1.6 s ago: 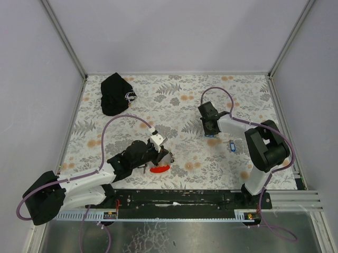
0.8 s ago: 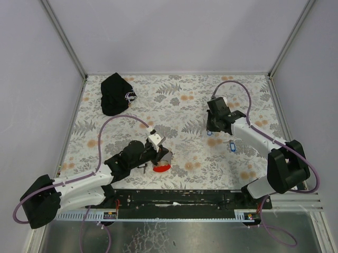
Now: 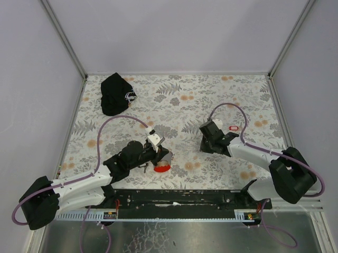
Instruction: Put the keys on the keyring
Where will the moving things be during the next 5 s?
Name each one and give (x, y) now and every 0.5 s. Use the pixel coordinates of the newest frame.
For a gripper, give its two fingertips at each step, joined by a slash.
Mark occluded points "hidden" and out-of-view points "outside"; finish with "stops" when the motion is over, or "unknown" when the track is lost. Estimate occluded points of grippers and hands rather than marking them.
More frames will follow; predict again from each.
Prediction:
key with blue tag: hidden hidden hidden (206, 152) (208, 159) (208, 159) hidden (204, 154) stops
robot's right gripper: (202, 149)/(202, 149) (199, 147)/(201, 148) (199, 141)/(201, 141) (205, 146)/(207, 146) (208, 156)/(211, 156) (207, 158)/(214, 159) (196, 161)/(203, 160) (207, 153)/(214, 154) (209, 154)/(214, 156) (209, 154)/(211, 155) (210, 154)/(210, 154)

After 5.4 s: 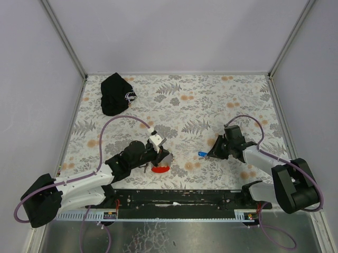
key with blue tag: (203, 154) (203, 152) (197, 145) (192, 141) (187, 150) (183, 157) (182, 161) (182, 162) (182, 164) stops
robot's left gripper: (170, 152)/(170, 152) (170, 152)/(170, 152) (170, 154)/(170, 154) (172, 155)/(172, 155) (174, 155)/(174, 155) (176, 162)/(176, 162) stops
robot's right gripper: (208, 154)/(209, 155) (208, 152)/(208, 152) (203, 140)/(203, 140) (195, 136)/(195, 136) (186, 147)/(186, 147) (183, 157)/(183, 157) (181, 160)/(181, 160) (184, 160)/(184, 160) (182, 161)/(182, 161) stops

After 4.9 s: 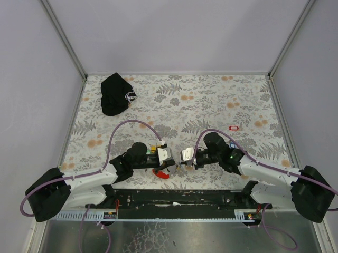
key with blue tag: (181, 165) (180, 165) (180, 164) (179, 164) (178, 165) (178, 164) (184, 159) hidden (194, 164) (186, 153) (189, 153)
robot's left gripper: (176, 164)/(176, 164) (176, 164)/(176, 164) (176, 164)/(176, 164) (177, 164)/(177, 164) (176, 163)/(176, 163) (176, 163)/(176, 163) (172, 157)/(172, 157) (170, 153)/(170, 153) stops
robot's right gripper: (181, 163)/(181, 163) (181, 163)/(181, 163) (181, 163)/(181, 163) (180, 162)/(180, 162) (179, 164)/(179, 164) (178, 162)/(178, 162) (183, 157)/(183, 157) (194, 161)/(194, 161) (197, 158)/(197, 158) (190, 149)/(190, 149) (191, 149)/(191, 149)

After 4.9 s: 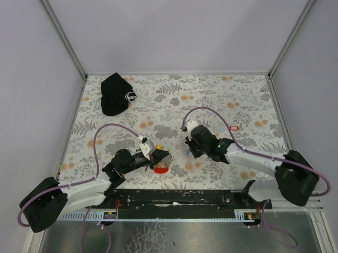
key with blue tag: (188, 152) (195, 157) hidden (189, 161) (186, 157) (185, 156) (184, 157) (183, 157) hidden (184, 158) (185, 157)
robot's right gripper: (191, 149)/(191, 149) (197, 157)/(197, 157) (198, 163)/(198, 163) (192, 155)/(192, 155) (187, 151)/(187, 151) (185, 149)/(188, 146) (178, 153)/(178, 150) (173, 156)/(173, 154) (172, 156)/(171, 154) (171, 155)/(171, 155) (174, 152)/(174, 152)

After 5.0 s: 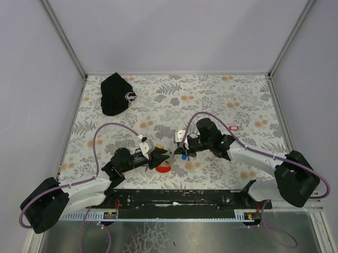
robot's left gripper: (168, 152)/(170, 155) (172, 153)/(173, 156) (173, 155)/(174, 156) (174, 157)/(174, 157) (174, 158)/(174, 158) (172, 156)/(172, 156) stops
robot's right gripper: (174, 153)/(174, 153) (174, 154)/(174, 154) (175, 155)/(175, 155) (174, 157)/(174, 157) (174, 157)/(174, 157) (177, 149)/(179, 144) (182, 151)/(186, 147) (186, 149)/(189, 147) (186, 150)/(187, 149) (186, 150)/(186, 150) (185, 148)/(185, 148)

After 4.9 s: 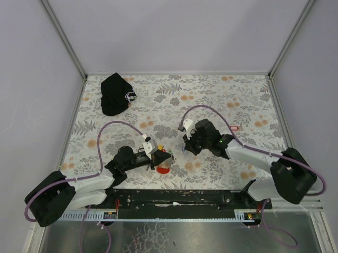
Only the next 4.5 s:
key with blue tag: (184, 150) (183, 155) (179, 159) (177, 160) (177, 161) (177, 161) (176, 162) (175, 163) (175, 160) (178, 160)
robot's right gripper: (186, 148)/(186, 148) (182, 154)/(182, 154) (179, 157)/(179, 157) (178, 159)/(178, 159) (177, 160)/(177, 160) (177, 160)/(177, 160) (177, 159)/(177, 159) (176, 159)/(176, 159) (177, 156)/(177, 156) (180, 154)/(180, 154)

